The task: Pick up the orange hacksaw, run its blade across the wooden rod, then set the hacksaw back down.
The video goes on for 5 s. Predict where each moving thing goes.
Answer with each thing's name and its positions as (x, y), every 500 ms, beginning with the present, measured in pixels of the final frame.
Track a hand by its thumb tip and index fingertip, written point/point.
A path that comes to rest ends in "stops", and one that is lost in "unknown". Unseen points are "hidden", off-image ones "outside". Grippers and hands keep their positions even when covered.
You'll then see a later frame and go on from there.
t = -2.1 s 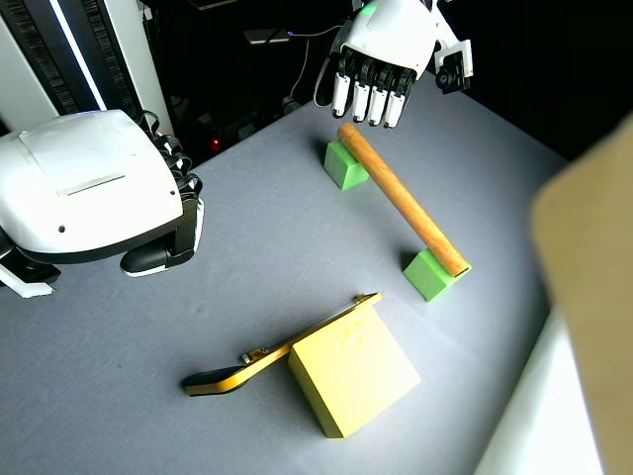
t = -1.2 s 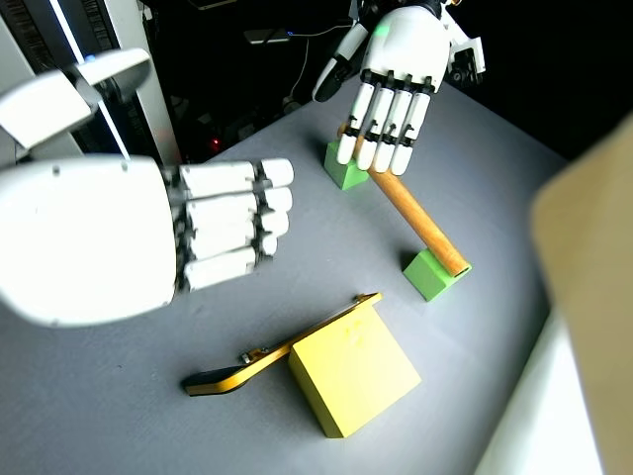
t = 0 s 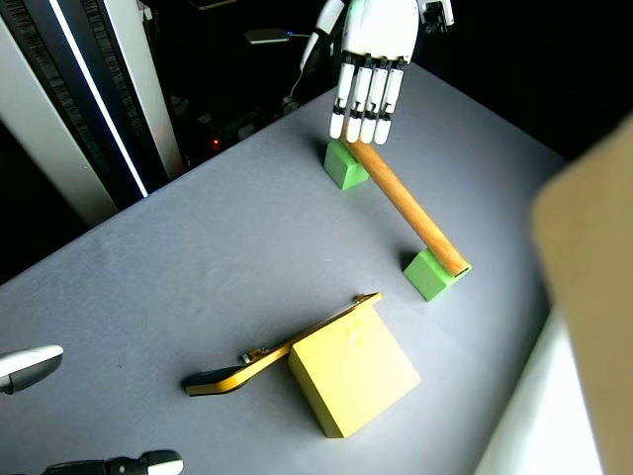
orange hacksaw with black handle: (277, 352) (277, 352) (277, 352) (277, 352) (277, 352) (277, 352) (277, 352) (277, 351) (272, 343) (255, 312) (267, 309)
left robot hand: (62, 352)/(182, 461) (106, 364)/(216, 446) (160, 367)/(257, 448) (187, 354)/(276, 435) (208, 337)/(291, 415) (226, 326)/(302, 401) (242, 316)/(310, 388) (244, 332)/(299, 380) (244, 346)/(280, 357) (244, 315)/(267, 313) (255, 311)/(282, 308)
right robot hand: (302, 71)/(334, 137) (323, 87)/(361, 147) (322, 90)/(358, 150) stops

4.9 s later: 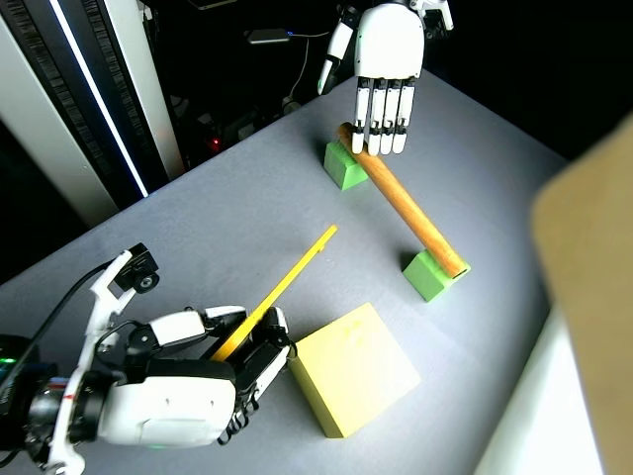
orange hacksaw with black handle: (260, 311) (293, 300) (326, 289) (369, 271) (406, 250) (403, 230) (390, 237) (397, 221) (394, 220) (391, 219) (380, 221)
left robot hand: (248, 314)/(275, 311) (280, 301)/(309, 298) (312, 289)/(342, 286) (353, 271)/(385, 269) (388, 251)/(419, 249) (387, 230)/(410, 231) (375, 235)/(396, 238) (379, 219)/(400, 224) (376, 218)/(397, 223) (373, 217)/(393, 222) (361, 220)/(381, 226)

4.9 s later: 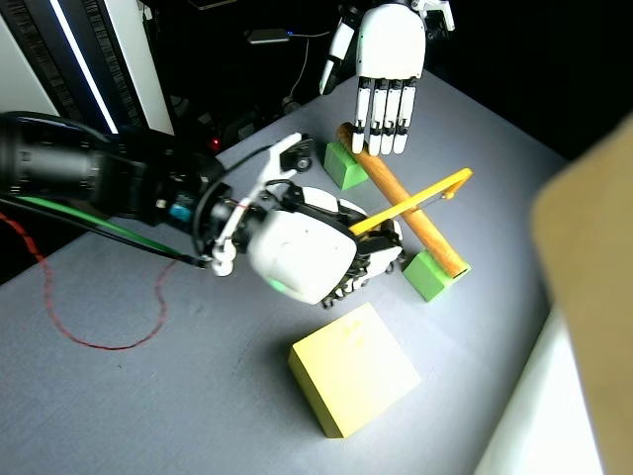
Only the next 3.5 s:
orange hacksaw with black handle: (389, 218) (343, 236) (297, 254) (263, 265) (251, 265) (261, 283) (268, 296) (268, 296)
left robot hand: (370, 217)/(391, 222) (324, 233)/(342, 242) (278, 249)/(294, 262) (243, 260)/(254, 273) (235, 251)/(253, 285) (264, 191)/(309, 283) (265, 181)/(312, 218) (235, 228)/(263, 132)
right robot hand: (322, 94)/(357, 152) (323, 94)/(356, 153) (324, 94)/(356, 153) (322, 93)/(352, 153) (306, 83)/(328, 144) (287, 70)/(300, 129) (284, 69)/(292, 113) (291, 78)/(299, 100)

